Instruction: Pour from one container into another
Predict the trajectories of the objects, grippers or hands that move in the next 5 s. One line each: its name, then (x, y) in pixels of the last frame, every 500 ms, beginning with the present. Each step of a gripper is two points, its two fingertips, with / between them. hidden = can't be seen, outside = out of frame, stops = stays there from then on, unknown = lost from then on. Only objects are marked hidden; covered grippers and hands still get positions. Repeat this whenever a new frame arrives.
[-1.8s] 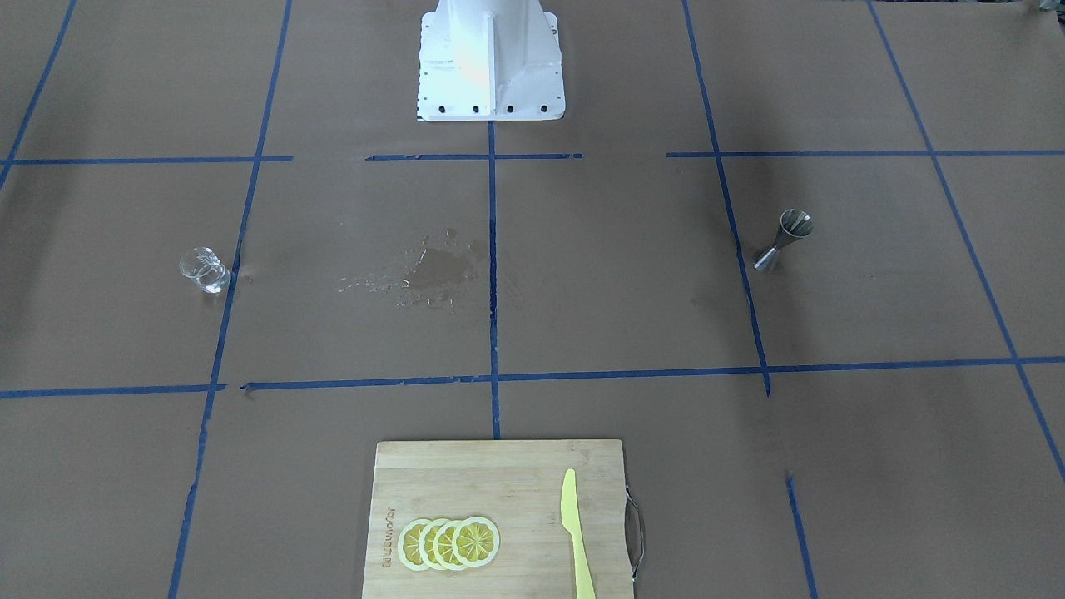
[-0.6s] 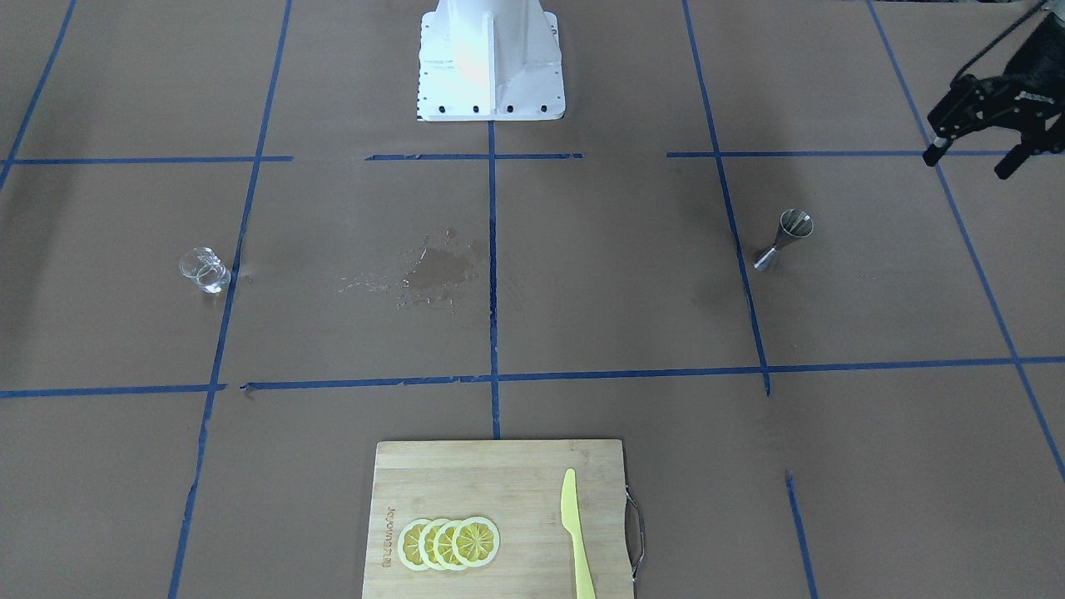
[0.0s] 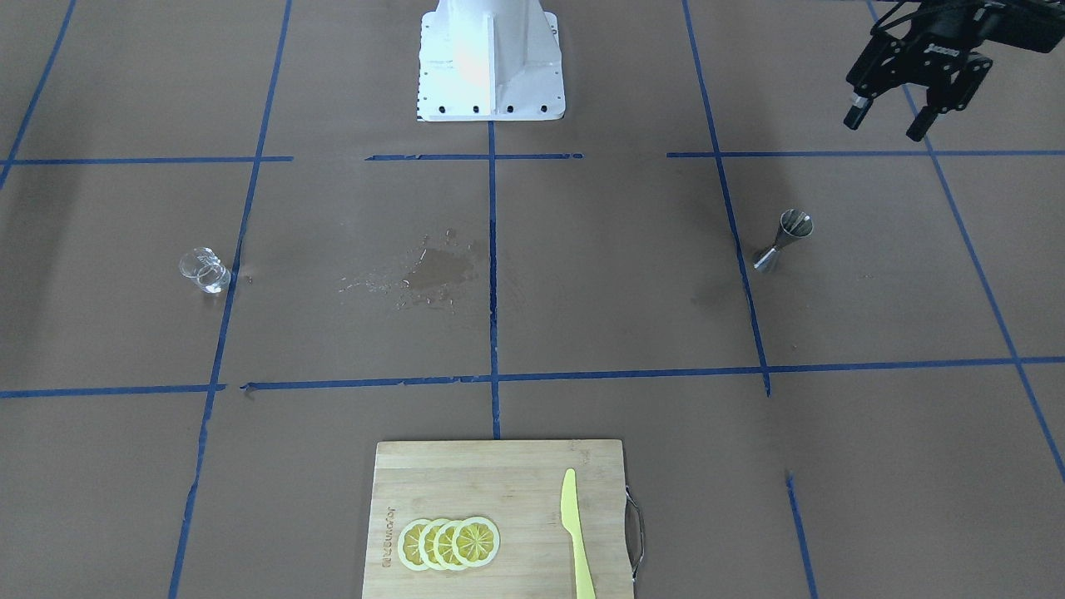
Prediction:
robot's left gripper: (908, 142)/(849, 132) (813, 150)/(762, 152) (800, 151)/(752, 165) (749, 183)/(706, 204) (770, 195)/(728, 217) (799, 207)/(759, 231) (801, 219)/(762, 244) (796, 232)/(758, 259) (805, 244)/(770, 271) (804, 250)/(775, 273) (792, 255)/(767, 274)
robot's right gripper: outside outside (71, 179)/(7, 173) (127, 153)/(67, 151) (180, 155)/(122, 151) (192, 154)/(134, 150) stops

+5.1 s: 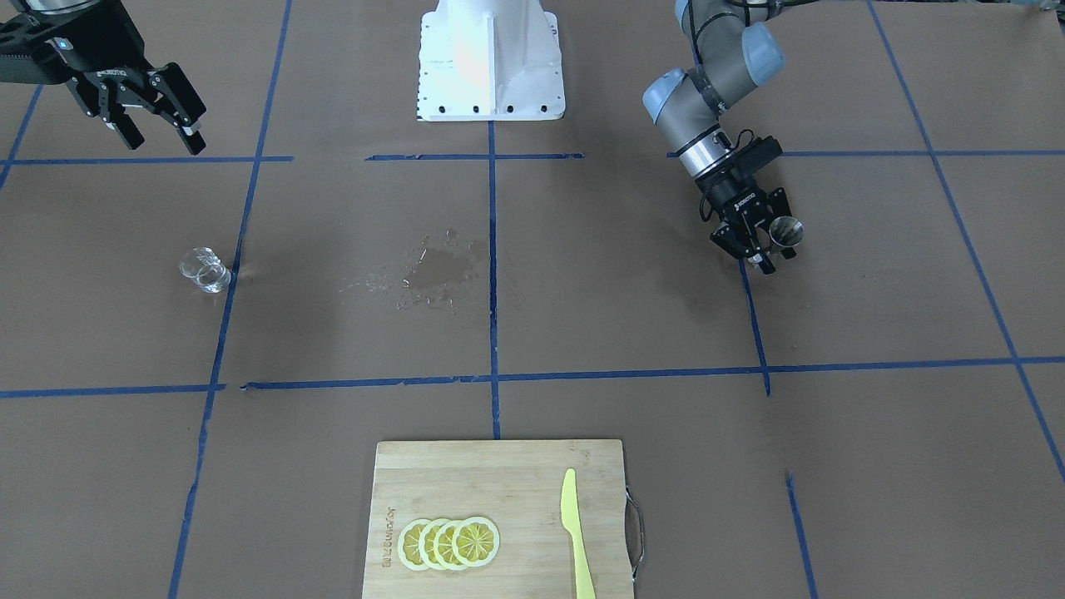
steel jigger: (775, 241) (806, 243) (836, 246) (806, 239) (757, 230) (707, 221) (672, 218) (644, 219) (616, 220) stops
robot's left gripper: (792, 256)/(769, 273) (813, 272)/(804, 280) (860, 270)/(852, 278) (831, 265)/(821, 272) (772, 262)/(760, 268) (730, 256)/(717, 261) (646, 258)/(631, 256) (619, 250)/(605, 245) (605, 254)/(591, 249) stops
robot's right gripper: (198, 149)/(141, 145) (199, 148)/(141, 144) (202, 145)/(143, 141) (217, 156)/(155, 150) (220, 156)/(157, 151) (219, 158)/(156, 152) (227, 159)/(166, 153) (228, 172)/(166, 165) (220, 197)/(157, 189) (225, 227)/(162, 218) (239, 243)/(178, 234)

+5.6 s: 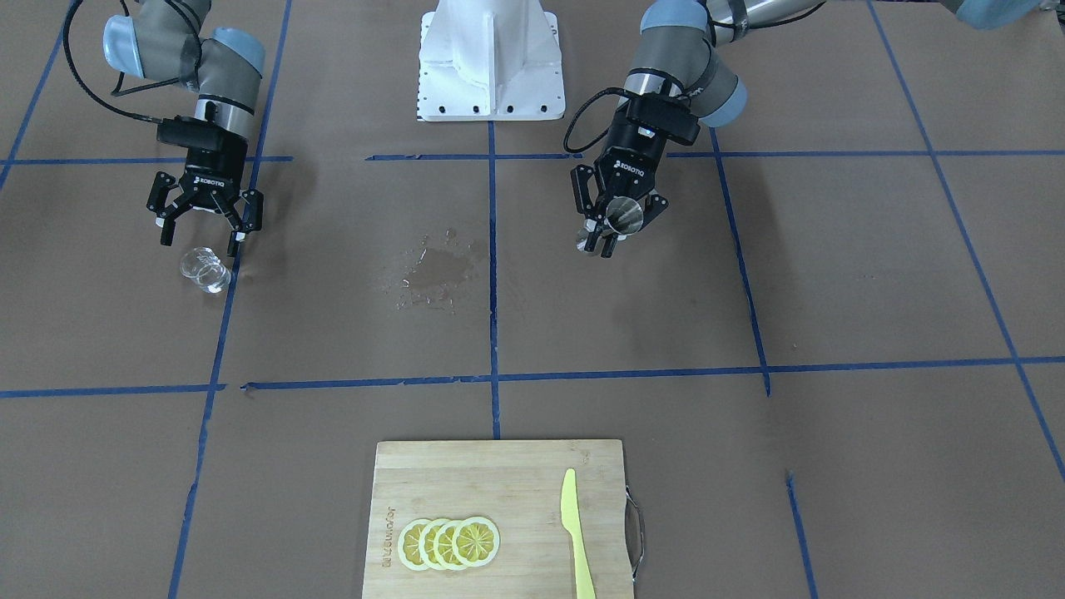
steel jigger: (611, 223) (611, 225) (611, 226) (611, 226) (611, 226) (611, 226) (611, 226) (611, 225) (611, 223) (594, 211) (569, 198)
clear glass measuring cup: (205, 270) (205, 270) (205, 270) (205, 270) (205, 270) (205, 270) (205, 270) (204, 268) (203, 266) (224, 251) (254, 234)
robot's left gripper: (603, 258)/(589, 253) (603, 260)/(590, 256) (603, 260)/(590, 255) (604, 260)/(590, 255) (603, 260)/(590, 255) (603, 260)/(590, 255) (604, 260)/(590, 255) (604, 260)/(591, 256) (603, 258)/(590, 253) (591, 251)/(578, 246) (561, 231)/(548, 225)
robot's right gripper: (231, 258)/(170, 248) (234, 268)/(174, 256) (235, 273)/(174, 262) (237, 281)/(178, 269) (235, 284)/(176, 271) (235, 285)/(178, 273) (228, 289)/(180, 278) (222, 291)/(183, 282) (216, 290)/(185, 282) (225, 275)/(189, 268) (277, 256)/(236, 252)

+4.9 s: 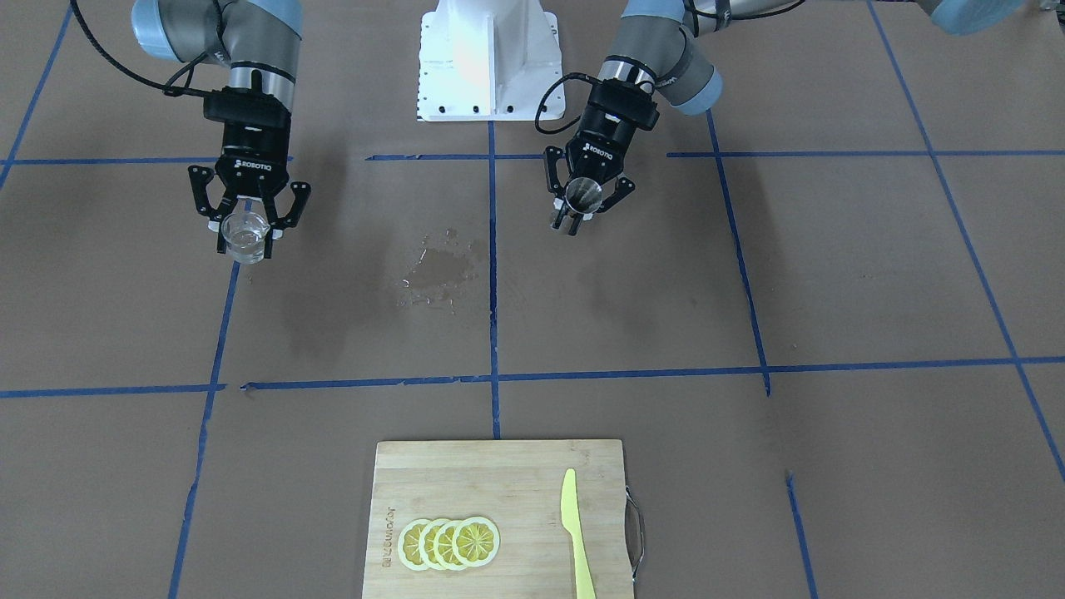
steel jigger: (577, 200) (532, 190) (496, 183) (480, 182) (464, 182) (455, 183) (447, 185) (440, 187) (438, 189) stops
clear glass measuring cup: (245, 236) (297, 226) (339, 217) (357, 210) (376, 203) (380, 197) (382, 192) (383, 187) stops
robot's left gripper: (567, 235)/(554, 229) (522, 214)/(510, 208) (488, 215)/(476, 208) (479, 209)/(467, 202) (456, 212)/(444, 204) (449, 214)/(438, 206) (436, 214)/(425, 207) (437, 220)/(426, 212) (437, 224)/(426, 217) (427, 225)/(415, 217) (427, 228)/(415, 221)
robot's right gripper: (264, 259)/(223, 255) (332, 244)/(290, 242) (360, 239)/(319, 238) (380, 236)/(339, 235) (397, 224)/(358, 224) (394, 219)/(356, 217) (400, 213)/(364, 211) (398, 211)/(363, 208) (395, 209)/(361, 205) stops

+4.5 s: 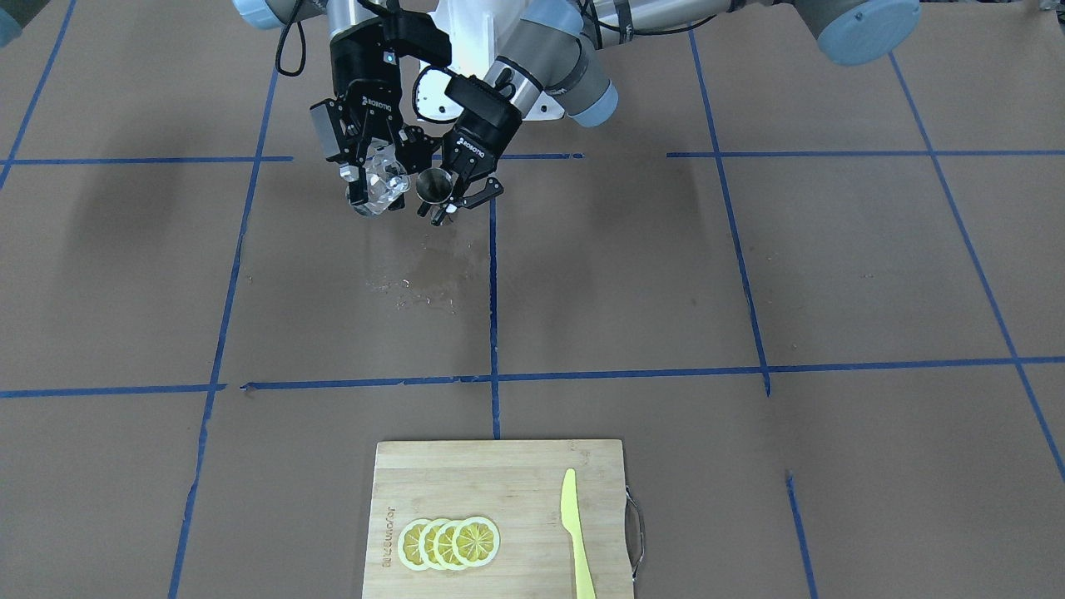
clear glass measuring cup: (381, 183) (378, 181) (377, 178) (379, 173) (380, 170) (382, 168) stops
robot's right gripper: (400, 204)/(367, 198) (395, 204)/(364, 198) (392, 201)/(362, 193) (395, 196)/(367, 187) (399, 191)/(372, 182) (400, 191)/(374, 181) (397, 191)/(372, 179) stops

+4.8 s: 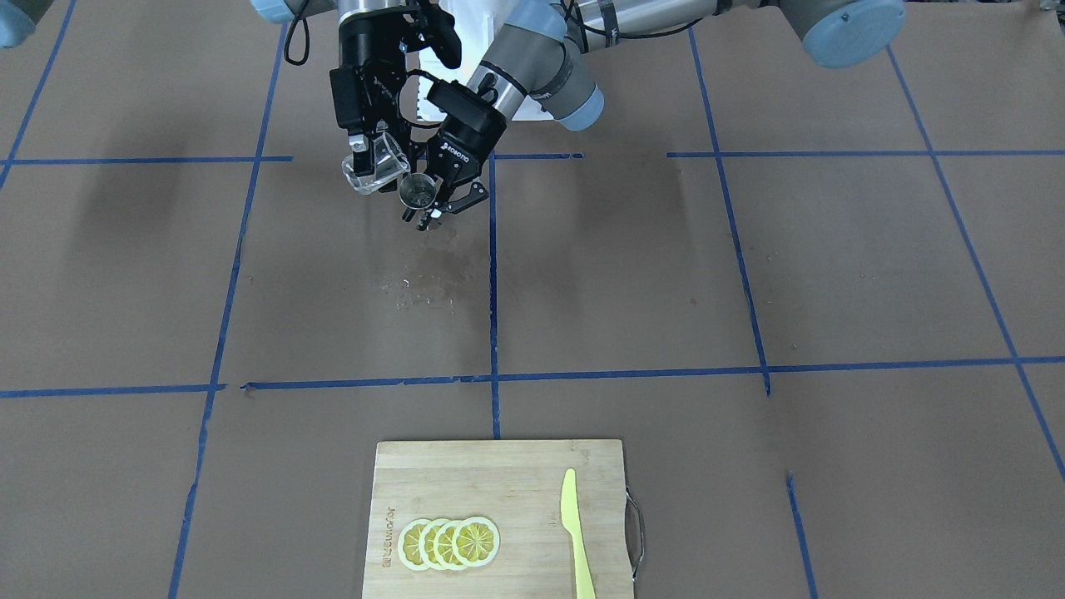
steel jigger: (421, 196) (421, 196) (421, 196) (421, 196) (422, 196) (432, 194) (452, 190) (471, 186) (543, 209) (615, 232) (688, 256)
clear glass measuring cup: (376, 163) (378, 161) (379, 159) (381, 157) (382, 150) (362, 159) (320, 183) (278, 208) (254, 216) (230, 224) (205, 232)
robot's left gripper: (417, 229)/(406, 222) (417, 230)/(405, 222) (417, 230)/(406, 222) (417, 229)/(405, 221) (418, 228)/(407, 221) (423, 226)/(411, 219) (428, 222)/(416, 214) (464, 224)/(451, 216) (544, 247)/(530, 242) (621, 263)/(607, 259) (696, 291)/(682, 292)
robot's right gripper: (388, 188)/(367, 173) (387, 188)/(368, 171) (391, 184)/(371, 166) (394, 181)/(370, 165) (400, 178)/(369, 165) (394, 173)/(354, 161) (356, 191)/(310, 180) (301, 231)/(253, 223) (248, 260)/(199, 255) (221, 259)/(173, 255) (225, 259)/(179, 255)

